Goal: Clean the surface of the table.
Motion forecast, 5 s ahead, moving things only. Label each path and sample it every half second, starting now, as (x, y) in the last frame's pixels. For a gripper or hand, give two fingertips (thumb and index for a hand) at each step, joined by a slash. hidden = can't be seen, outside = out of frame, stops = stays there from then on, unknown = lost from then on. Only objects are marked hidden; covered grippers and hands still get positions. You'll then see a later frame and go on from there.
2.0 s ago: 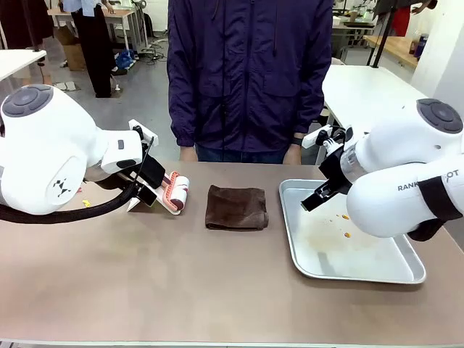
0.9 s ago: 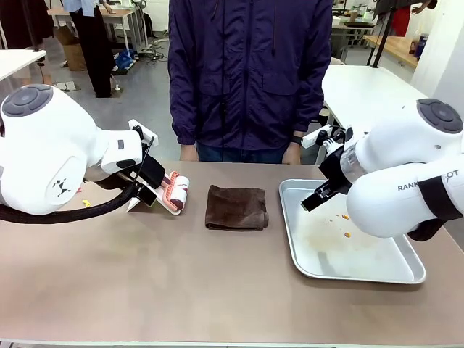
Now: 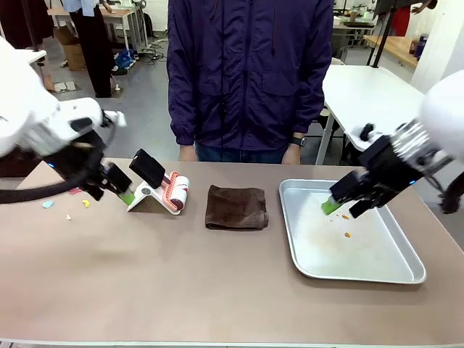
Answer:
robot's left gripper: (133, 206)/(105, 200) (62, 154)/(42, 173) outside outside/(2, 169) outside outside (49, 106)/(45, 135) (104, 123)/(88, 141) (126, 141)/(107, 156) (134, 141)/(113, 158) (151, 148)/(127, 167)
robot's right gripper: (349, 216)/(323, 212) (396, 199)/(380, 174) (463, 213)/(463, 177) outside outside (462, 201)/(458, 168) (368, 173)/(347, 152) (297, 182)/(269, 170) (294, 189)/(264, 176) (288, 189)/(257, 178) (270, 184)/(241, 174)

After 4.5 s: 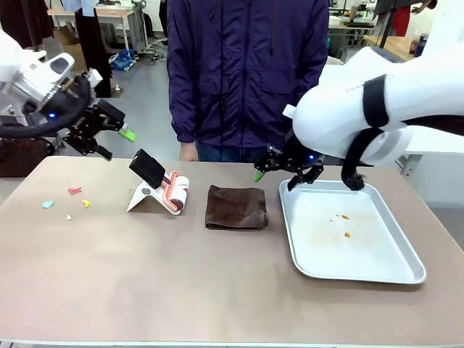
pink lint roller with black handle: (161, 181) (161, 181) (161, 181) (161, 181) (161, 181) (161, 181) (161, 181) (161, 177) (161, 172) (160, 164) (134, 141)
brown cloth: (236, 208) (236, 208) (236, 208) (236, 208) (236, 208) (236, 208) (236, 208) (235, 208) (233, 208) (234, 205) (242, 194)
robot's left gripper: (134, 141)/(113, 158) (151, 148)/(127, 167) (154, 155)/(129, 172) (154, 157)/(130, 174) (154, 156)/(130, 173) (153, 159)/(138, 171) (149, 163)/(142, 168) (147, 161)/(141, 165) (146, 161)/(141, 165) (143, 149)/(138, 154) (115, 124)/(113, 130)
robot's right gripper: (288, 189)/(257, 178) (270, 184)/(241, 174) (270, 191)/(240, 184) (268, 202)/(238, 200) (270, 205)/(240, 206) (266, 208)/(246, 208) (258, 208)/(249, 207) (251, 209)/(248, 209) (250, 209)/(248, 209) (249, 198)/(247, 197) (248, 171)/(246, 169)

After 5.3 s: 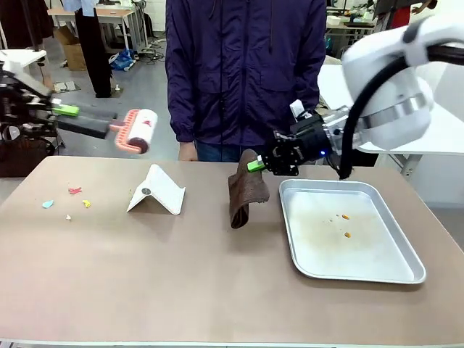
pink lint roller with black handle: (111, 127) (52, 143) (22, 167) (10, 165) (2, 167) (3, 187) stops
brown cloth: (246, 188) (293, 179) (359, 180) (424, 201) (445, 207) (444, 209) (444, 209) (444, 209) (444, 209) (444, 209) (440, 207)
hand on the right: (279, 161)/(286, 169) (279, 161)/(286, 169) (280, 162)/(287, 170) (281, 162)/(287, 170) (281, 162)/(287, 170) (280, 162)/(287, 170) (278, 163)/(286, 169) (276, 163)/(284, 167) (294, 148)/(313, 162) (304, 142)/(328, 162) (306, 143)/(328, 164)
robot's left gripper: (78, 114)/(79, 122) outside outside outside outside outside stops
robot's right gripper: (251, 171)/(250, 169) (291, 169)/(292, 166) (373, 147)/(374, 144) (445, 181)/(446, 178) outside outside stops

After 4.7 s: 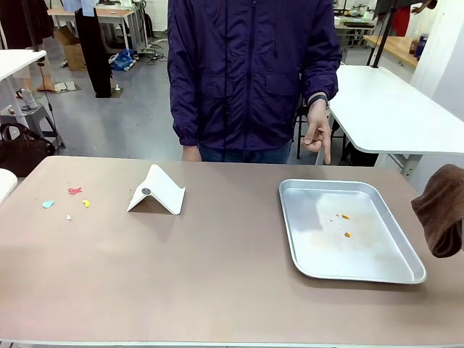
brown cloth: (444, 209) (437, 207) (424, 204) (404, 203) (385, 208) (364, 217) (347, 220) (328, 220) (321, 220) (321, 220) (335, 217)
hand on the left: (200, 164)/(193, 172) (202, 163)/(195, 171) (205, 163)/(198, 171) (210, 164)/(202, 172) (211, 164)/(203, 172) (204, 166)/(197, 174) (195, 168)/(189, 176) (191, 175)/(185, 183) (190, 173)/(184, 181) (196, 170)/(190, 178) (213, 166)/(207, 174)
hand on the right: (304, 143)/(328, 163) (306, 143)/(328, 164) (307, 143)/(328, 165) (305, 143)/(326, 165) (300, 142)/(319, 164) (289, 143)/(301, 161) (288, 160)/(294, 168) (289, 168)/(294, 175) (290, 166)/(296, 172) (286, 164)/(293, 171) (297, 164)/(303, 172)
robot's right gripper: outside outside (431, 182)/(431, 179) (411, 188)/(410, 187) (387, 196)/(385, 195) (359, 205)/(357, 204) (334, 208)/(333, 207) (312, 208)/(310, 208) (309, 209)/(308, 208) (322, 216)/(320, 216) (337, 213)/(335, 213)

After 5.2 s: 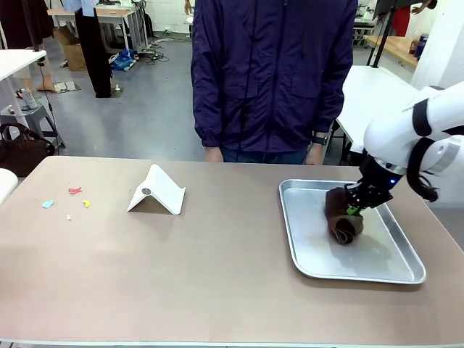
pink lint roller with black handle: (3, 186) (3, 186) (3, 186) (3, 186) (3, 186) (3, 186) (3, 186) (3, 186) (3, 187) (4, 194) (10, 198)
brown cloth: (343, 215) (358, 216) (366, 194) (378, 189) (394, 181) (406, 175) stops
hand on the left: (222, 165)/(215, 173) (222, 163)/(215, 171) (208, 165)/(202, 173) (202, 167)/(196, 175) (203, 168)/(197, 176) (205, 168)/(198, 176) (206, 167)/(199, 175) stops
hand on the right: (305, 165)/(311, 173) (307, 166)/(312, 174) (290, 166)/(296, 174) (287, 167)/(293, 175) (288, 167)/(294, 175) (289, 167)/(295, 175) stops
robot's right gripper: (351, 215)/(349, 215) (369, 214)/(367, 214) (371, 184)/(369, 182) (391, 173)/(391, 171) (427, 157)/(428, 155) (421, 160)/(423, 157) stops

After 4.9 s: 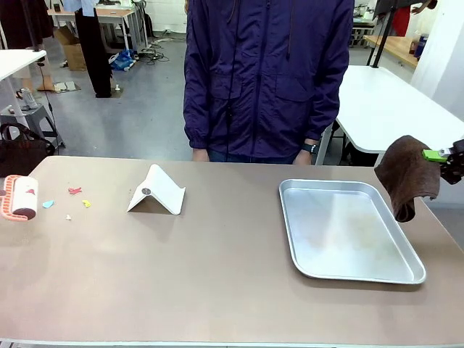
pink lint roller with black handle: (9, 196) (14, 205) (12, 206) (18, 204) (33, 199) (50, 194) (69, 190) (71, 182) (41, 178) (7, 196) (3, 196)
blue paper scrap: (48, 204) (48, 204) (48, 204) hidden (62, 189) (78, 186) hidden hidden hidden hidden hidden
white paper scrap: (69, 217) (69, 217) (69, 217) (69, 217) (70, 218) hidden (112, 198) (108, 191) (71, 189) (13, 207) (7, 206)
robot's left gripper: outside outside outside outside outside (22, 186)/(18, 193) (44, 182)/(40, 189) (48, 177)/(45, 184) outside outside outside

